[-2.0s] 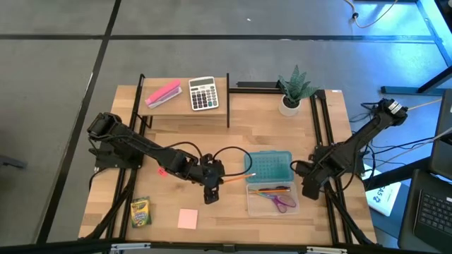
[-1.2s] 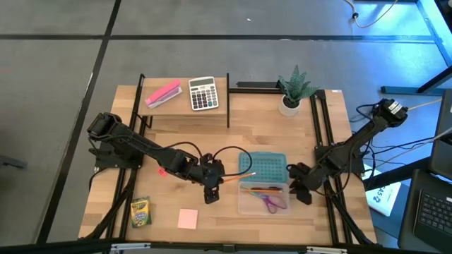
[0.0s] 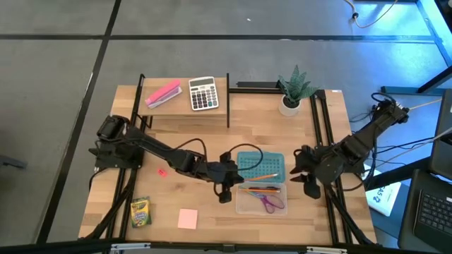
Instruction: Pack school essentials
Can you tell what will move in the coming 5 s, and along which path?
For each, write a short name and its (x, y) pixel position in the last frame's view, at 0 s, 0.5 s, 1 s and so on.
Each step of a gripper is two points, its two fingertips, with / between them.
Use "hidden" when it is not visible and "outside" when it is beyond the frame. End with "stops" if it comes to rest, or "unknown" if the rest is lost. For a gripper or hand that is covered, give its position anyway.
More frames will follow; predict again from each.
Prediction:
orange pencil with silver end: (260, 178) (263, 186) (263, 187) (263, 187) (263, 187) (262, 186) stops
robot's left gripper: (244, 181)/(244, 181) (250, 186)/(250, 187) (249, 189)/(249, 189) (248, 188)/(248, 189) (248, 188)/(248, 188) (247, 188)/(247, 188) (248, 188)/(248, 188) (248, 188)/(248, 188) (248, 186)/(248, 189) (242, 180)/(242, 184) (205, 182)/(208, 184)

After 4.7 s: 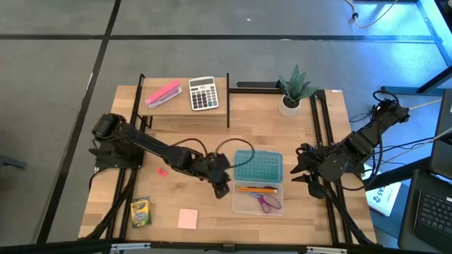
yellow and green crayon box: (141, 212) (141, 212) (141, 212) (141, 212) (141, 212) hidden hidden hidden (185, 184) stops
robot's left gripper: (229, 178)/(230, 181) (192, 188)/(195, 190) (170, 202)/(173, 203) (154, 211)/(157, 213) (144, 215)/(147, 217) (141, 214)/(144, 216) (150, 210)/(152, 213) (169, 200)/(171, 202) (187, 185)/(188, 188) (186, 190)/(188, 192) (179, 197)/(182, 198)
robot's right gripper: (292, 181)/(291, 174) (290, 182)/(288, 175) (286, 185)/(283, 178) (278, 169)/(277, 161) (275, 161)/(275, 154) (274, 159)/(274, 152) (274, 159)/(274, 152) (274, 159)/(274, 152) (274, 159)/(274, 152) (278, 171)/(277, 164) (279, 173)/(277, 166)

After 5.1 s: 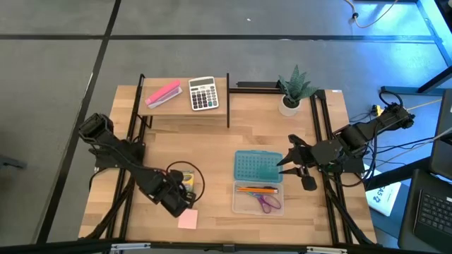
yellow and green crayon box: (185, 184) (185, 184) (185, 184) (185, 184) (185, 184) (185, 184) (185, 184) (184, 184) (186, 184) (191, 184) (207, 182)
robot's left gripper: (179, 197)/(182, 198) (181, 194)/(184, 194) (177, 187)/(188, 189) (176, 180)/(193, 182) (177, 180)/(195, 181) (178, 180)/(196, 181) (177, 182)/(195, 183) (178, 182)/(194, 183) (178, 183)/(192, 184) (184, 182)/(197, 185) (200, 176)/(211, 184)

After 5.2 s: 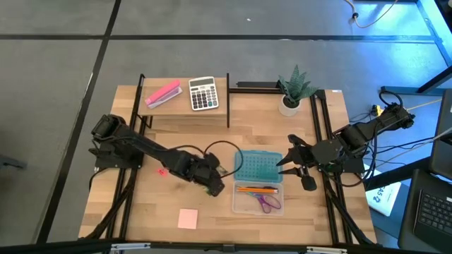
clear pencil case with teal lid: (258, 183) (258, 183) (258, 183) (258, 183) (258, 183) (257, 183) (253, 182) (248, 181) stops
orange pencil with silver end: (259, 189) (259, 189) (259, 189) (259, 189) (259, 189) (257, 189) (252, 189) (248, 188) stops
orange pencil: (257, 190) (257, 190) (257, 190) (257, 190) (257, 190) (256, 190) (250, 190) (247, 189) stops
dark pen: (261, 188) (261, 188) (261, 188) (261, 188) (261, 188) (260, 188) (254, 187) (251, 187) stops
purple-handled scissors: (264, 201) (264, 201) (264, 201) (264, 201) (264, 201) (262, 201) (256, 201) (252, 200) stops
yellow and green crayon box: (215, 180) (221, 179) (221, 178) (222, 177) (222, 177) (222, 177) (223, 177) (227, 178) (232, 182) (237, 190) (236, 195)
robot's left gripper: (211, 171)/(220, 182) (218, 171)/(225, 183) (218, 170)/(225, 182) (218, 169)/(226, 181) (218, 168)/(226, 181) (218, 169)/(226, 181) (218, 169)/(226, 181) (224, 171)/(229, 185) (237, 175)/(236, 191) (240, 183)/(238, 198) (239, 188)/(236, 203)
robot's right gripper: (279, 173)/(277, 166) (279, 173)/(277, 166) (279, 175)/(278, 168) (297, 182)/(298, 176) (294, 187)/(296, 182) (289, 194)/(291, 188) (275, 196)/(277, 190) (272, 194)/(274, 188) (269, 185)/(271, 180) stops

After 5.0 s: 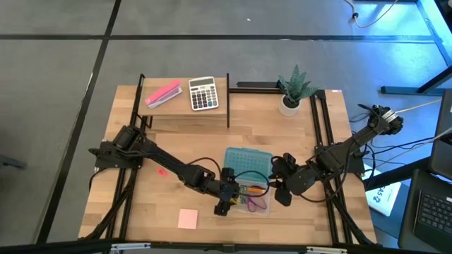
robot's left gripper: (239, 188)/(236, 203) (239, 186)/(236, 202) (238, 186)/(236, 202) (239, 183)/(237, 202) (223, 171)/(224, 191) (193, 186)/(196, 206) (188, 201)/(188, 221) (187, 211)/(185, 232) (189, 210)/(187, 230) stops
robot's right gripper: (267, 184)/(269, 178) (267, 184)/(269, 179) (267, 184)/(269, 179) (267, 185)/(269, 179) (267, 185)/(268, 179) (267, 185)/(268, 179) (266, 184)/(268, 178) (262, 196)/(261, 189) stops

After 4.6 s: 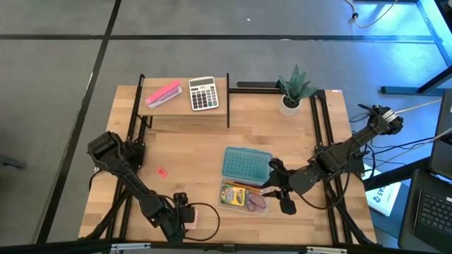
pink sticky note pad: (188, 219) (188, 219) (188, 219) (188, 219) (188, 219) (188, 218) (189, 217) (196, 215) (202, 210) (199, 210) (220, 198)
robot's left gripper: (190, 210)/(188, 230) (190, 209)/(188, 230) (190, 209)/(188, 229) (190, 209)/(189, 228) (190, 208)/(189, 228) (191, 208)/(190, 225) (191, 208)/(191, 226) (198, 207)/(197, 224) (204, 202)/(203, 219) (201, 204)/(199, 222) (212, 188)/(211, 206)
robot's right gripper: (262, 196)/(261, 189) (262, 196)/(261, 189) (262, 196)/(261, 189) (262, 196)/(261, 189) (262, 196)/(261, 189) (262, 196)/(261, 189) (262, 196)/(261, 189) (263, 199)/(262, 192) (267, 205)/(266, 198) (272, 204)/(270, 197) (273, 202)/(271, 195)

